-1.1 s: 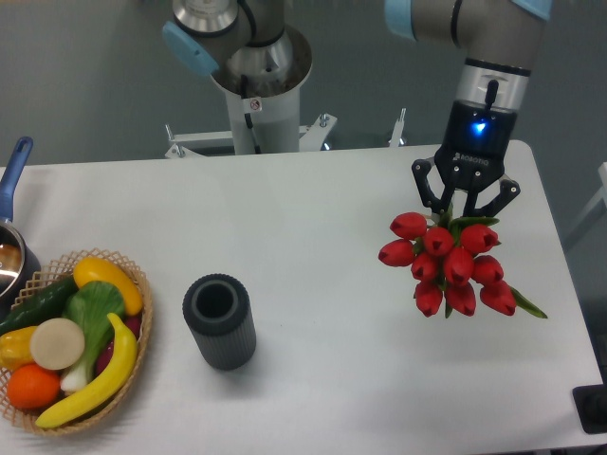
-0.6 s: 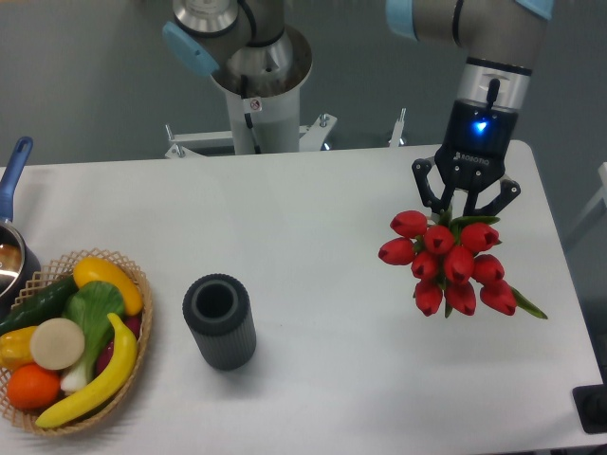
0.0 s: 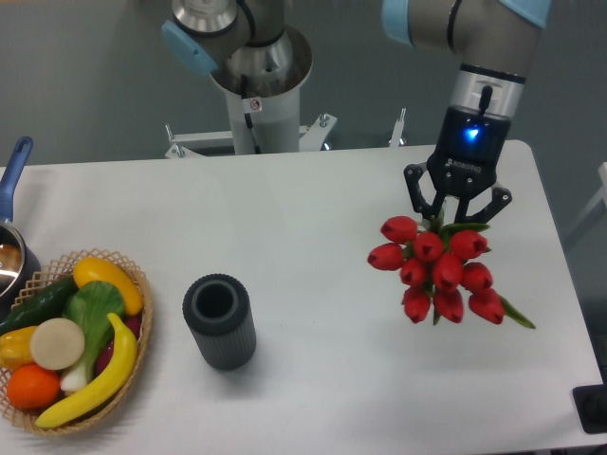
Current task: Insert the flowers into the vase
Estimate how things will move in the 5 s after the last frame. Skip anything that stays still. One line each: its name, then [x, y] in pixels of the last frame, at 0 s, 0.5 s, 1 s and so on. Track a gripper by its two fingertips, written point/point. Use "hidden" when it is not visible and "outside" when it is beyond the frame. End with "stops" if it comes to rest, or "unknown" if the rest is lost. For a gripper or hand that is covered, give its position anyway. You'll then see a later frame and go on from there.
red tulip bouquet: [440, 267] [362, 255] [264, 235] [171, 218] [124, 225] [125, 229] [147, 237] [171, 250] [188, 271] [203, 283] [209, 288]
gripper: [446, 252]/[427, 247] [389, 263]/[369, 254] [291, 265]/[273, 251] [203, 262]/[189, 245] [159, 273]/[148, 255] [154, 277]/[144, 259] [168, 279]/[158, 261] [183, 284]/[172, 265] [196, 301]/[185, 283] [210, 310]/[199, 292] [214, 309]/[202, 290]

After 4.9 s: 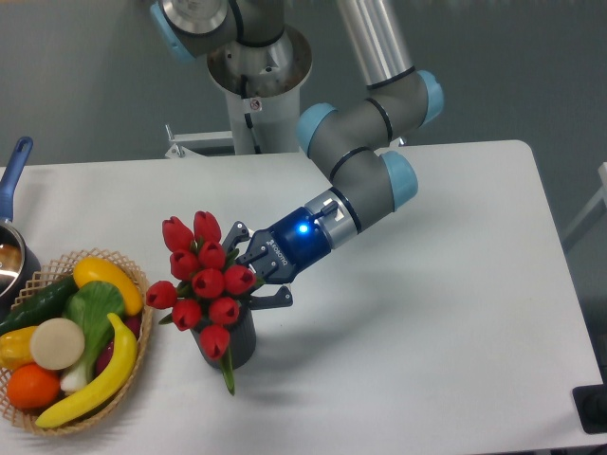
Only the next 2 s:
red tulip bouquet: [209, 287] [210, 289] [223, 293] stops
gripper: [213, 311]/[201, 291] [223, 316]/[200, 280] [240, 320]/[206, 269] [269, 310]/[231, 264] [340, 284]/[297, 250]

